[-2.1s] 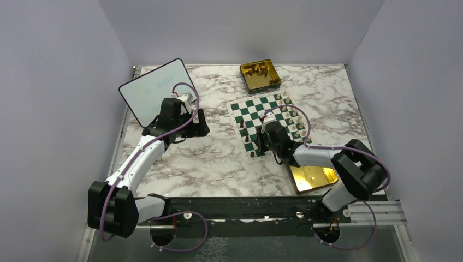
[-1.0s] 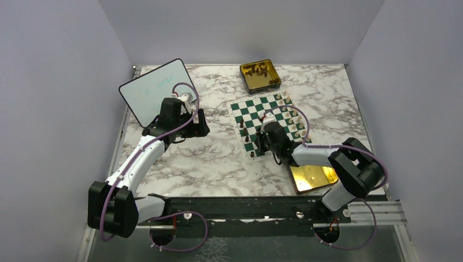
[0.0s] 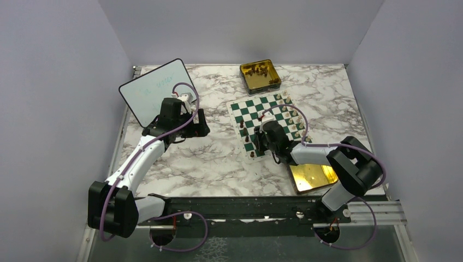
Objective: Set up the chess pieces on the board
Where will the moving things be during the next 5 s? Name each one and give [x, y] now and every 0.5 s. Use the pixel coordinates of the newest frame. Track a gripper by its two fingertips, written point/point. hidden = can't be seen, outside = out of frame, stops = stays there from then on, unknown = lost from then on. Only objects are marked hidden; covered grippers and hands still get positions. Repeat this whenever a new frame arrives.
robot's right gripper: [254, 140]/[258, 139] [253, 140]/[260, 138] [248, 117]/[259, 115] [250, 88]/[259, 86] [257, 71]/[264, 69] [260, 75]/[266, 74] [260, 75]/[267, 74] [260, 74]/[268, 72] [261, 76]/[263, 76] [258, 68]/[265, 67] [261, 68]/[268, 66]

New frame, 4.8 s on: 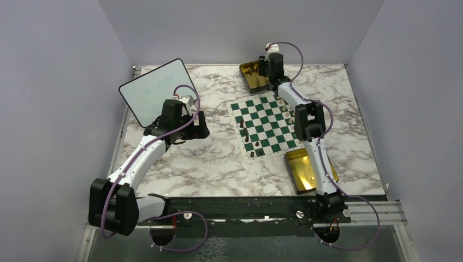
tall dark brown chess piece: hidden hidden hidden hidden [263, 72] [263, 90] [263, 109] [263, 112] [263, 113] stops
robot's left gripper: [191, 133]/[209, 133] [190, 133]/[209, 133] [190, 134]/[209, 133] [190, 134]/[209, 133] [195, 129]/[213, 127] [209, 116]/[223, 114] [219, 109]/[230, 106] [233, 101]/[242, 97] [242, 103]/[248, 100] [250, 107]/[256, 103] [255, 111]/[261, 106]
robot's right gripper: [260, 67]/[267, 66] [263, 71]/[269, 70] [265, 71]/[266, 71] [263, 59]/[265, 59] [265, 65]/[267, 65] [267, 88]/[269, 88] [265, 108]/[267, 108] [266, 112]/[267, 112] [266, 111]/[267, 110] [265, 115]/[267, 114] [265, 114]/[267, 114]

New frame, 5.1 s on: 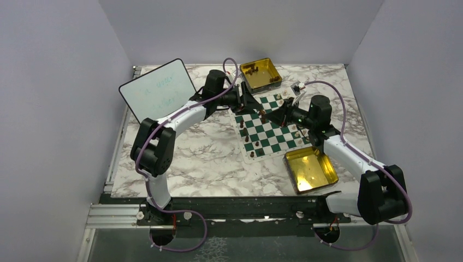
tall dark brown chess piece: [263, 116] [263, 111] [263, 101] [263, 102] [263, 103] [262, 103] [261, 105] [261, 106] [262, 107] [266, 111] [273, 114]
small dark chess pawn: [260, 112] [261, 106] [262, 96] [261, 96] [261, 96] [261, 97] [259, 99] [259, 100] [259, 102] [260, 104] hidden
robot's left gripper: [255, 111]/[261, 106] [252, 110]/[258, 106] [256, 101]/[260, 99] [260, 102]/[264, 101] [261, 101]/[264, 100] [260, 104]/[262, 103] [258, 102]/[258, 100] [257, 102]/[257, 101] [257, 102]/[257, 102] [254, 108]/[254, 107] [246, 94]/[248, 94]
robot's right gripper: [265, 114]/[267, 114] [267, 109]/[268, 108] [268, 100]/[269, 100] [268, 101]/[268, 101] [267, 101]/[268, 101] [267, 103]/[268, 103] [266, 104]/[267, 104] [266, 105]/[266, 105] [266, 107]/[266, 107] [269, 111]/[270, 111] [277, 113]/[278, 113]

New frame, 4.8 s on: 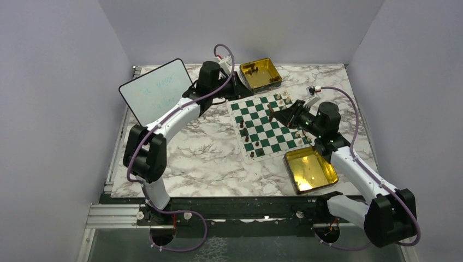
robot's left gripper: [250, 94]/[251, 93] [242, 102]/[243, 102] [242, 104]/[243, 104] [241, 106]/[243, 107] [241, 105]/[243, 105] [240, 105]/[242, 106] [239, 106]/[242, 106] [240, 105]/[243, 105] [239, 106]/[244, 106] [238, 96]/[245, 96] [252, 96]/[259, 93]

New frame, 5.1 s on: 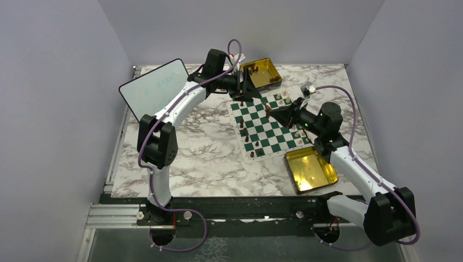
tall dark brown chess piece: [268, 111] [267, 112] [267, 112] [267, 112] [269, 115] [271, 118] [274, 121] [276, 123] stops
robot's left gripper: [254, 100]/[261, 96] [262, 106]/[266, 102] [265, 103]/[267, 100] [265, 105]/[267, 103] [266, 104]/[267, 103] [265, 99]/[266, 98] [250, 95]/[251, 95] [246, 101]/[247, 101] [244, 104]/[245, 104] stops
robot's right gripper: [271, 111]/[272, 110] [270, 112]/[271, 111] [270, 112]/[271, 111] [270, 112]/[271, 111] [270, 113]/[271, 112] [272, 114]/[273, 114] [277, 118]/[278, 118] stops

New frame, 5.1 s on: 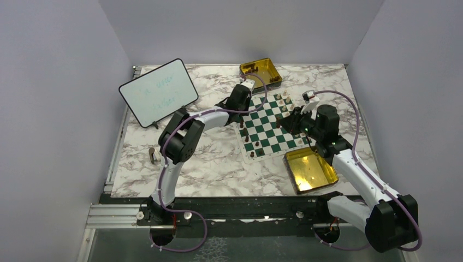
tall dark brown chess piece: [278, 123] [278, 123] [278, 123] [276, 121] [274, 116] [273, 113] [273, 110] [273, 109] [273, 109] [273, 115] [273, 115]
robot's left gripper: [244, 107]/[246, 107] [244, 108]/[246, 108] [243, 108]/[246, 109] [243, 104]/[248, 105] [250, 98]/[261, 100] [261, 114]/[267, 122] [269, 110]/[275, 121] [271, 111]/[276, 120] [271, 114]/[272, 115] [268, 116]/[269, 118] [267, 109]/[274, 121]
robot's right gripper: [280, 120]/[281, 119] [279, 120]/[281, 120] [279, 120]/[281, 120] [278, 120]/[280, 120] [277, 113]/[278, 113] [277, 110]/[278, 110] [277, 106]/[278, 107] [276, 105]/[277, 106] [276, 107]/[277, 108] [276, 112]/[277, 113] [276, 112]/[277, 112]

